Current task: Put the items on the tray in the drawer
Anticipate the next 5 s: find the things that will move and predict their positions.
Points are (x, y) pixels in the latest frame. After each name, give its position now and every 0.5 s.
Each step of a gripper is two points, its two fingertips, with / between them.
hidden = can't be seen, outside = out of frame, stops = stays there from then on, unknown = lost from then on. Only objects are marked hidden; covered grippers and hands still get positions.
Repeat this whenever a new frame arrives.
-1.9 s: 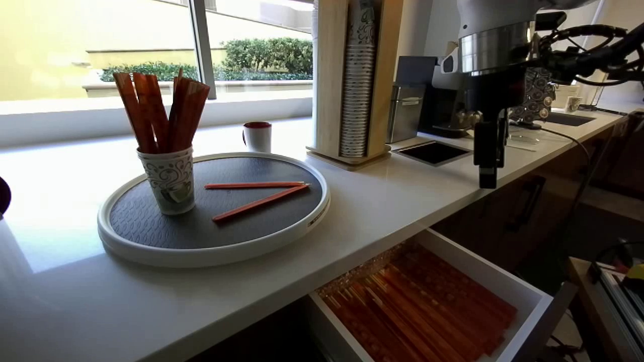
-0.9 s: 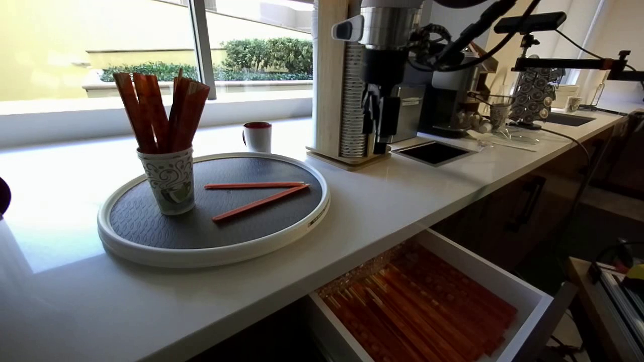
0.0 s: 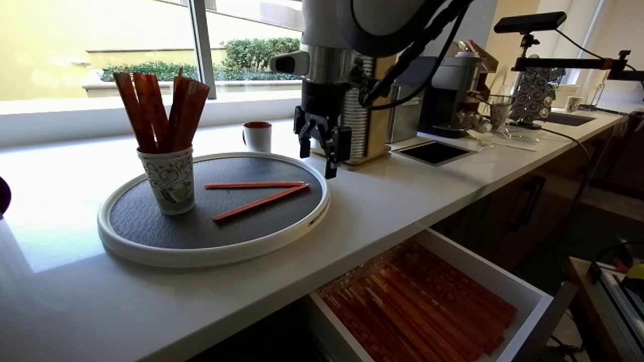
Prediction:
orange wrapped straw: (262, 202) (262, 202) (262, 202) (262, 202) (262, 202) (261, 201) (259, 199) (263, 191) (288, 197) (330, 215) (370, 233)
gripper: (305, 158)/(330, 177) (300, 153)/(319, 173) (287, 165)/(306, 186) (276, 171)/(297, 192) (272, 184)/(286, 197) (271, 188)/(282, 199) (273, 196)/(275, 197) (269, 190)/(270, 191) (303, 187)/(305, 189) (350, 202)/(353, 203) (365, 224)/(369, 225)

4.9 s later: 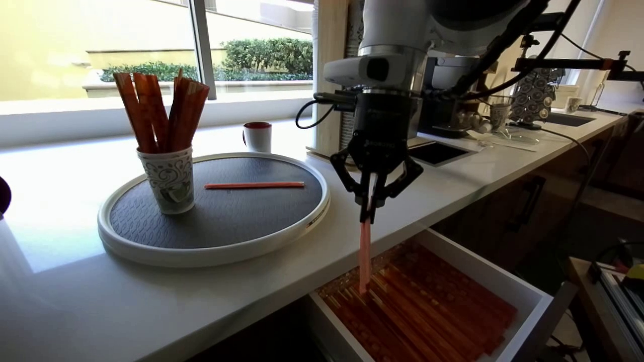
orange wrapped straw: (366, 231) (391, 246) (409, 257) (416, 259) (424, 262) (424, 271) (430, 282) (431, 295) (430, 302) stops
gripper: (365, 221)/(369, 221) (368, 223)/(372, 224) (402, 238)/(406, 237) (407, 245)/(411, 244) (407, 243)/(411, 241) (408, 245)/(411, 244) (418, 261)/(422, 260) (421, 279)/(424, 278) (419, 297)/(423, 295) (396, 304)/(423, 293) (345, 235)/(402, 234)

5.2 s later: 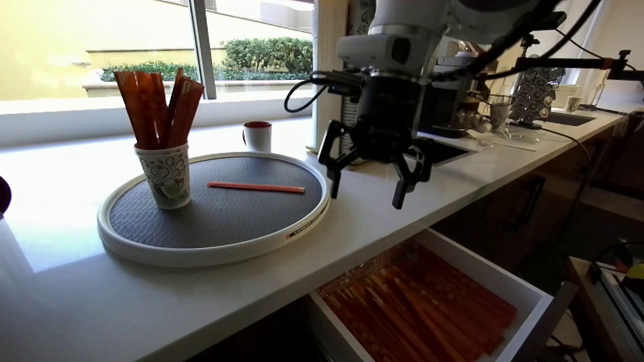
gripper: (336, 200)/(394, 208) (317, 136)/(364, 153) (308, 134)/(350, 151) (299, 132)/(331, 148) (280, 147)/(291, 164) (275, 167)/(269, 184) (272, 173)/(261, 189) (273, 179)/(263, 192) (275, 184)/(268, 193) (272, 187)/(271, 188) (268, 174)/(267, 175)

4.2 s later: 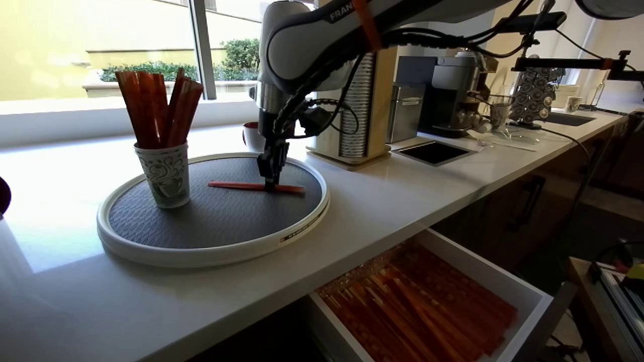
orange wrapped straw: (257, 187) (253, 179) (265, 176) (304, 187) (341, 199) (351, 203) (361, 214) (376, 231) (391, 248) (397, 261) (399, 279)
gripper: (274, 186)/(271, 190) (270, 183)/(269, 184) (279, 174)/(279, 175) (326, 182)/(328, 183) (356, 186)/(360, 187) (360, 186)/(363, 187) (383, 191)/(387, 191) (385, 199)/(388, 199) (380, 215)/(384, 214) (377, 224)/(380, 222) (371, 241)/(374, 239)

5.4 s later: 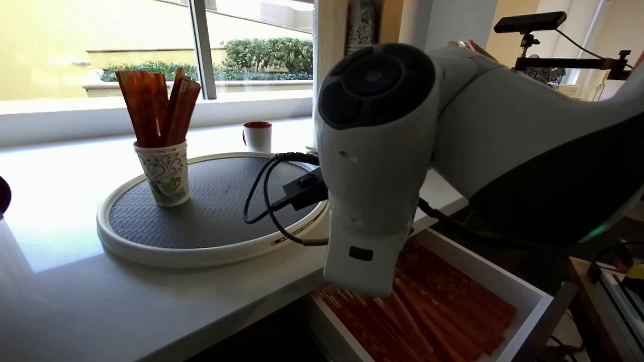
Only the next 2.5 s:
orange wrapped straw: (397, 294) (399, 312) hidden (401, 318) stops
gripper: (368, 263)/(371, 261) (375, 294)/(378, 292) (380, 317)/(383, 314) (365, 312)/(391, 297) (340, 274)/(402, 269) (400, 207)/(474, 214)

